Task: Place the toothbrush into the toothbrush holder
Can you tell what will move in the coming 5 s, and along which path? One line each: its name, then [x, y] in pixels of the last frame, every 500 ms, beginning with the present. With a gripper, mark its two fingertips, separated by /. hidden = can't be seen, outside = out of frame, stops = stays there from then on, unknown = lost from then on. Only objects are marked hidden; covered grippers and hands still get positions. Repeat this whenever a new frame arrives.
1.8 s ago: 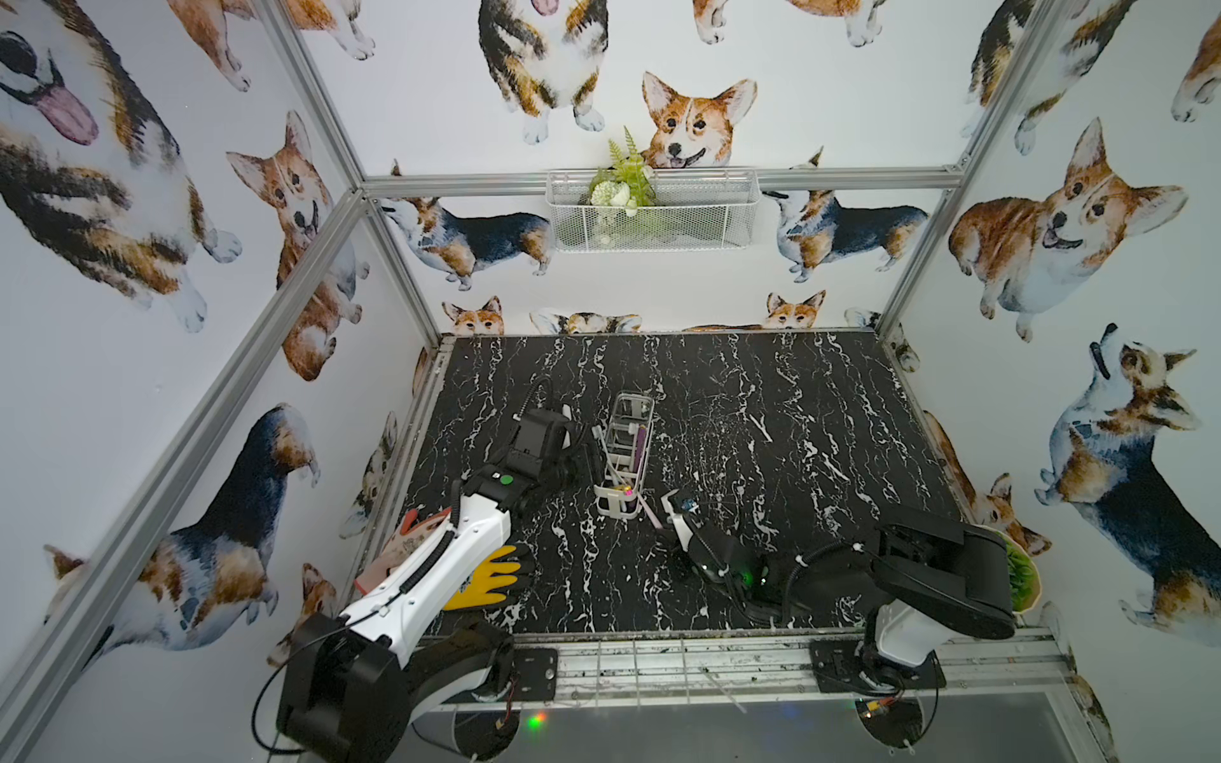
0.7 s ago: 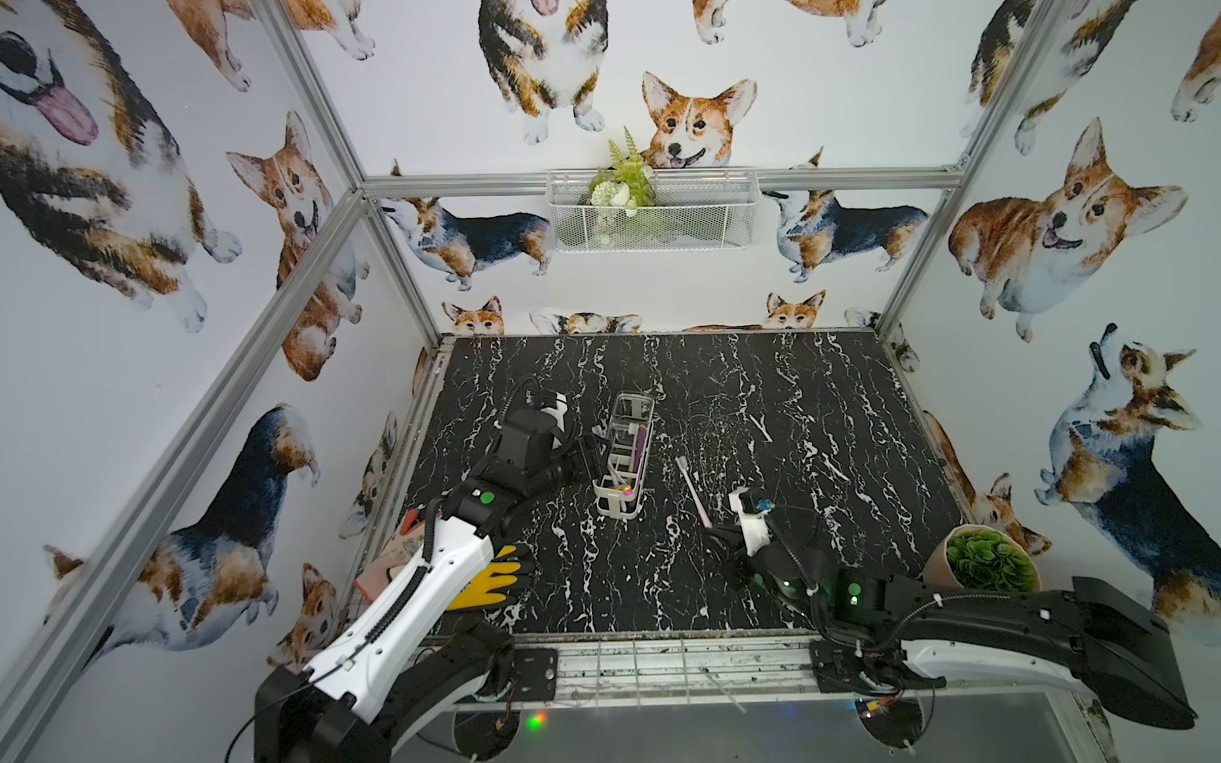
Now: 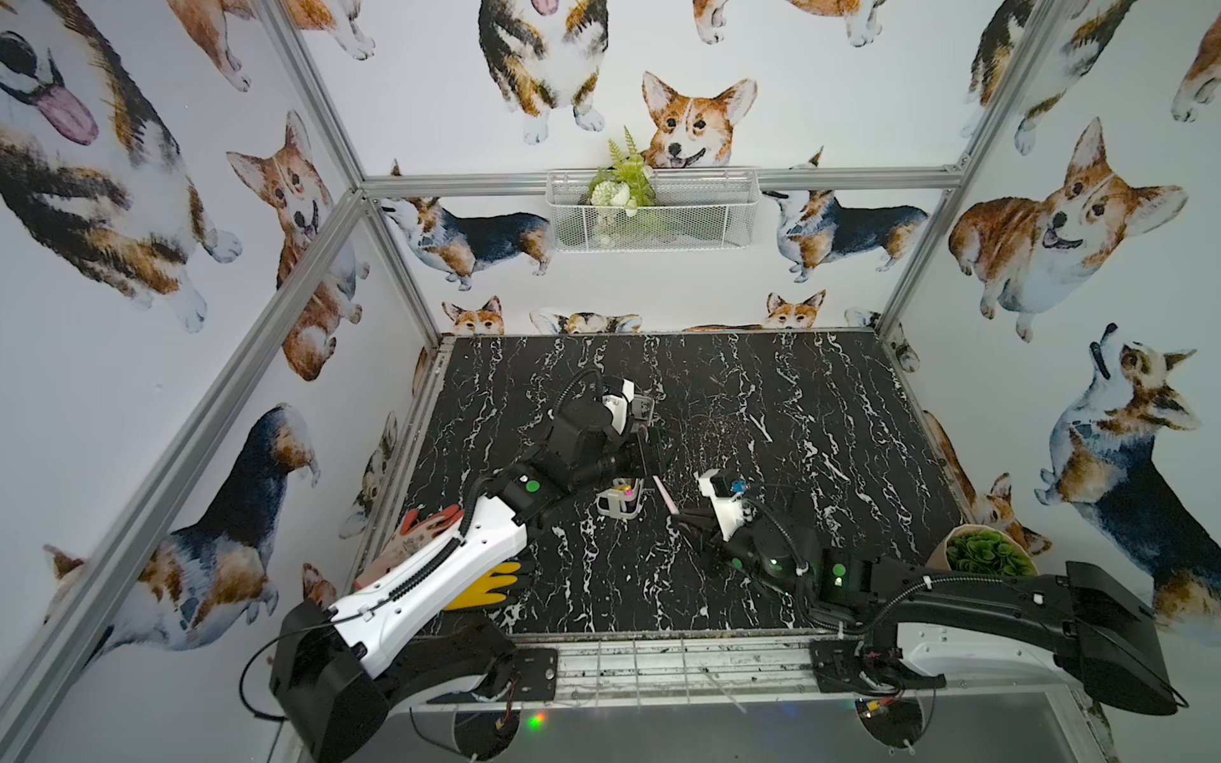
pink toothbrush: [662, 490] [657, 481] [628, 463] [612, 451] [619, 450] [616, 452] [612, 453] [616, 455] [618, 462] stops
left gripper: [645, 443]/[656, 471] [645, 455]/[649, 460] [620, 441]/[627, 442] [607, 429]/[615, 429] [616, 427]/[624, 427] [613, 428]/[621, 428] [608, 428]/[616, 428] [612, 429]/[619, 429] [614, 440]/[625, 440] [599, 441]/[643, 448] [574, 440]/[623, 448]
right gripper: [674, 519]/[679, 513] [668, 517]/[674, 510] [689, 523]/[698, 505] [698, 528]/[707, 504] [695, 530]/[702, 507] [694, 531]/[703, 508] [694, 532]/[704, 509] [694, 532]/[704, 509] [696, 533]/[705, 511] [696, 534]/[706, 511] [720, 512]/[731, 486]

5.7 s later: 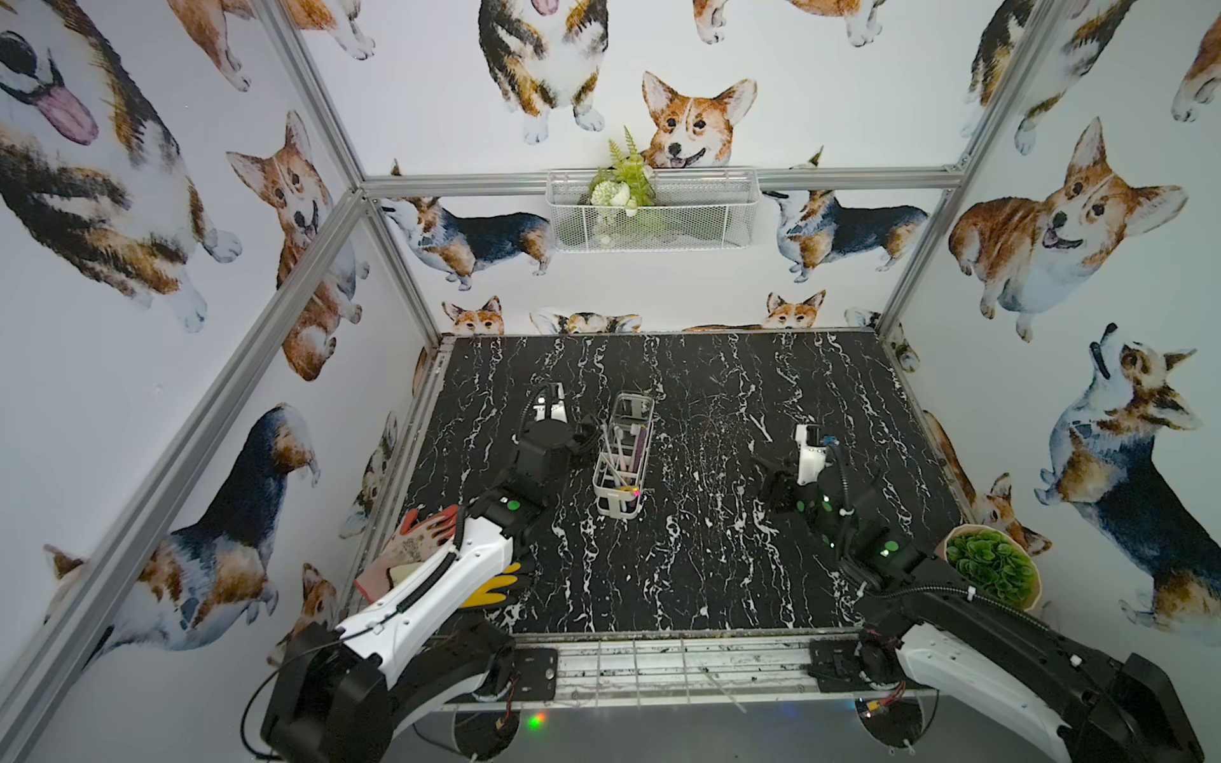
left gripper: [540, 439]/[597, 448] [503, 451]/[571, 454] [473, 469]/[551, 466] [471, 452]/[549, 448] stops
right gripper: [752, 483]/[765, 452] [784, 469]/[818, 448] [804, 457]/[867, 445] [809, 452]/[883, 446] stops

